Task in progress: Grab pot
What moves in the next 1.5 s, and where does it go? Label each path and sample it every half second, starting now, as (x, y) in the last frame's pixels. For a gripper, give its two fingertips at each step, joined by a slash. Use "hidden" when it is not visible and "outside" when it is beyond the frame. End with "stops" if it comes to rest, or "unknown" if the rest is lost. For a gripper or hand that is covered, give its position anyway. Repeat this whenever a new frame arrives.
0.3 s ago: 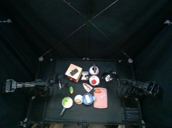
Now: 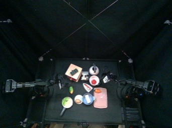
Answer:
right gripper: (101, 82)/(100, 76) (98, 81)/(98, 75) (97, 81)/(97, 75) (97, 81)/(96, 75)

